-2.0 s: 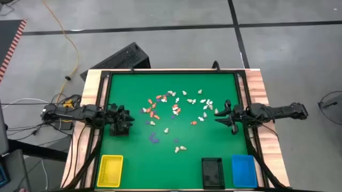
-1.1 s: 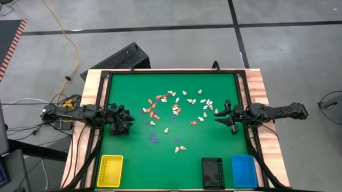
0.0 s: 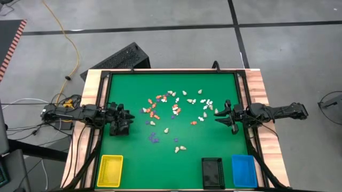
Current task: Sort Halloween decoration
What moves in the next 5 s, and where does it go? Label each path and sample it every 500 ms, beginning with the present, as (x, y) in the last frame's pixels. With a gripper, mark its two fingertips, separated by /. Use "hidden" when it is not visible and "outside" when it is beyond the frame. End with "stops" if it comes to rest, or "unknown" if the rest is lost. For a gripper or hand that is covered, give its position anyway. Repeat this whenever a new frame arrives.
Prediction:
robot's left gripper: (134, 118)/(133, 122) (134, 114)/(133, 118) (129, 99)/(129, 102) (129, 99)/(130, 103) (132, 99)/(134, 106) stops
robot's right gripper: (213, 120)/(212, 115) (213, 111)/(213, 108) (218, 94)/(221, 90) (214, 106)/(217, 101) (215, 109)/(219, 106) (215, 111)/(220, 109) (215, 112)/(218, 111) (216, 112)/(218, 111) (216, 117)/(219, 116) (224, 141)/(226, 140) (238, 163)/(240, 162)

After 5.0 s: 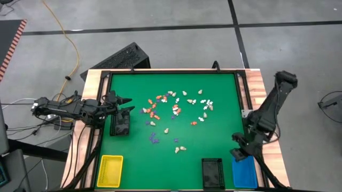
robot's right gripper: (238, 163)/(240, 162) (243, 170)/(246, 168) (237, 170)/(242, 168) (208, 136)/(209, 133) (209, 112)/(213, 107) (209, 108)/(216, 103) (212, 107)/(219, 104) (208, 107)/(216, 103) (211, 105)/(218, 102) (212, 106)/(217, 103) (213, 105)/(215, 104)

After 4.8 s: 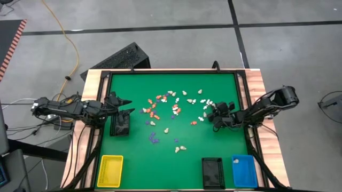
beige toy skull: (214, 106) (210, 105) (205, 105) (202, 108) (201, 123) (209, 143) (223, 158) (232, 162) hidden hidden hidden
robot's right gripper: (213, 106)/(216, 104) (211, 105)/(214, 104) (205, 106)/(207, 105) (200, 107)/(201, 105) (199, 127)/(199, 124) (208, 146)/(208, 145) (223, 163)/(224, 162) (237, 154)/(238, 153) (238, 159)/(239, 157) (245, 166)/(247, 163) (243, 166)/(246, 160)

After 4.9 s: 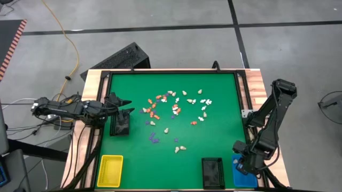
beige toy skull: (205, 115) (205, 115) (205, 115) (205, 115) (205, 115) (205, 115) (205, 115) (205, 115) (204, 115) (205, 121) (219, 151)
robot's right gripper: (243, 166)/(246, 160) (219, 151)/(222, 145) (208, 114)/(213, 109) (207, 112)/(212, 109) (205, 111)/(209, 109) (204, 111)/(208, 108) (202, 114)/(206, 111) (203, 115)/(205, 113) (202, 113)/(205, 111) (199, 122)/(201, 121) (219, 154)/(220, 153)

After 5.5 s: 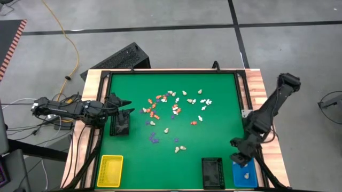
beige toy skull: (245, 165) hidden (238, 170) stops
orange pumpkin figure: (193, 123) (193, 123) (193, 123) (193, 123) (193, 123) (193, 123) (193, 123) (192, 123) (195, 138) (209, 159) (213, 168)
robot's right gripper: (243, 168)/(245, 167) (243, 166)/(247, 163) (240, 169)/(244, 166) (206, 150)/(207, 147) (194, 127)/(195, 122) (192, 124)/(193, 119) (193, 125)/(194, 122) (192, 123)/(192, 122) (194, 138)/(194, 137) (212, 163)/(212, 162) (215, 170)/(215, 169)

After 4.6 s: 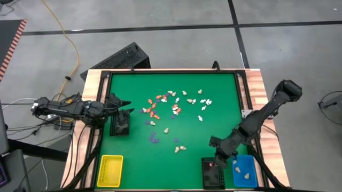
orange pumpkin figure: (212, 164) (214, 169) (215, 177) (216, 183) stops
purple toy spider: (173, 117) (173, 117) (173, 117) (173, 117) (173, 117) (173, 117) (173, 117) (173, 117) (173, 117) (161, 113) (146, 113)
robot's left gripper: (131, 103)/(134, 109) (131, 103)/(134, 109) (131, 103)/(134, 109) (131, 103)/(134, 109) (131, 103)/(134, 109) (131, 103)/(134, 109) (131, 102)/(134, 109) (131, 102)/(134, 109) (131, 102)/(134, 109) (131, 102)/(134, 108) (128, 93)/(131, 100)
robot's right gripper: (213, 165)/(213, 165) (215, 171)/(215, 170) (214, 173)/(216, 169) (195, 162)/(196, 159) (181, 126)/(181, 121) (170, 122)/(171, 117) (170, 118)/(171, 114) (174, 117)/(175, 113) (175, 115)/(175, 114) (162, 112)/(162, 112) (147, 112)/(147, 112)

